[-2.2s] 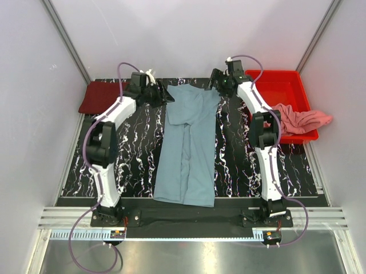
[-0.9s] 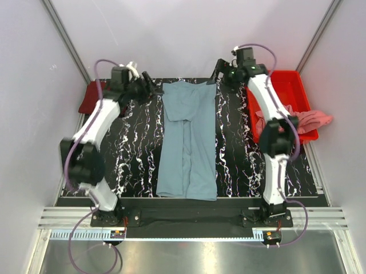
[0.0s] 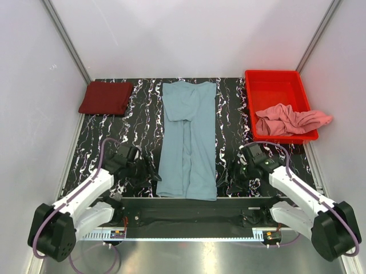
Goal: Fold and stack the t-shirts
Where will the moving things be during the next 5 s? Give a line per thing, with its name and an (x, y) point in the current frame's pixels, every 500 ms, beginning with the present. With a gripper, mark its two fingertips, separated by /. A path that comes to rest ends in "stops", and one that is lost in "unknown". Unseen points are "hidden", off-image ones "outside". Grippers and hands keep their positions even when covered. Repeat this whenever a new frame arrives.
blue-grey t-shirt: (188, 142) (188, 142) (188, 142) (188, 142) (187, 141) (187, 130) (188, 122) stops
robot's left gripper: (151, 185)/(161, 179) (153, 191)/(163, 184) (159, 191)/(165, 187) (162, 191)/(164, 190) (160, 192)/(160, 191) (166, 147)/(166, 147) (167, 129)/(167, 129) (166, 126)/(167, 125) (157, 113)/(166, 110) (170, 125)/(174, 123) (169, 121)/(174, 117)
robot's right gripper: (217, 186)/(227, 191) (215, 189)/(224, 194) (213, 189)/(220, 194) (211, 193)/(218, 197) (214, 192)/(214, 192) (214, 149)/(214, 149) (212, 133)/(212, 133) (212, 124)/(212, 124) (213, 110)/(220, 115) (198, 138)/(199, 139) (206, 152)/(207, 152)

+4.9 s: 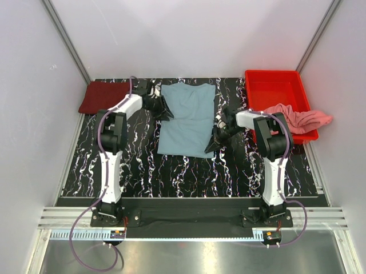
blue-grey t-shirt: (188, 120) (188, 120) (188, 120) (188, 120) (188, 120) (188, 128) (188, 136) (189, 144) (190, 156) (191, 147) (191, 137)
robot's left gripper: (170, 119)/(174, 117) (154, 120)/(166, 116) (153, 155)/(164, 147) (156, 159)/(163, 150) (162, 151)/(162, 151) (162, 152)/(162, 152) (161, 153)/(161, 153) (159, 174)/(159, 174) (154, 187)/(154, 187) (159, 161)/(159, 161) (169, 118)/(169, 118)
robot's right gripper: (205, 152)/(206, 152) (209, 145)/(219, 148) (209, 157)/(218, 164) (208, 153)/(217, 160) (208, 152)/(217, 160) (208, 151)/(213, 159) (211, 152)/(211, 152) (215, 176)/(215, 176) (218, 192)/(218, 192) (213, 171)/(213, 171) (213, 131)/(213, 131)

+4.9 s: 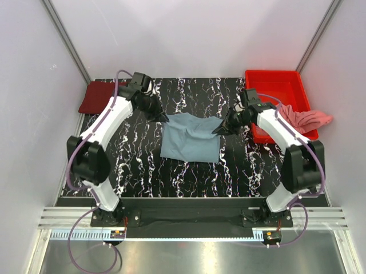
blue-grey t-shirt: (191, 138) (192, 130) (190, 124) (190, 124) (190, 124) (190, 126) (190, 126) (191, 126) (191, 126) (183, 123) (146, 112)
robot's left gripper: (168, 121)/(168, 121) (171, 109)/(172, 108) (153, 107)/(161, 100) (176, 112)/(177, 112) (173, 137)/(173, 137) (167, 139)/(172, 137) (150, 108)/(164, 104) (155, 120)/(169, 116) (170, 118)/(173, 117) (164, 110)/(164, 110) (134, 91)/(134, 91)
robot's right gripper: (214, 134)/(214, 134) (217, 114)/(219, 116) (221, 95)/(230, 105) (206, 104)/(207, 104) (206, 108)/(206, 108) (213, 103)/(213, 103) (212, 98)/(221, 105) (210, 106)/(223, 114) (211, 105)/(224, 113) (215, 119)/(228, 127) (217, 132)/(230, 140)

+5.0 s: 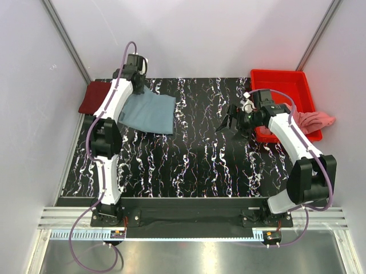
blue-grey t-shirt: (148, 112) (137, 106) (128, 100) (120, 98) (114, 96) (112, 95) (110, 93) (109, 94) (106, 95) (104, 98) (102, 99)
robot's left gripper: (136, 93)/(136, 93) (123, 77)/(123, 77) (119, 72)/(119, 72) (112, 73)/(112, 73) (107, 72)/(107, 72) (104, 69)/(104, 69) (102, 67)/(102, 67) (105, 71)/(105, 71) (100, 73)/(100, 73) (93, 82)/(100, 85) (87, 60)/(103, 66)

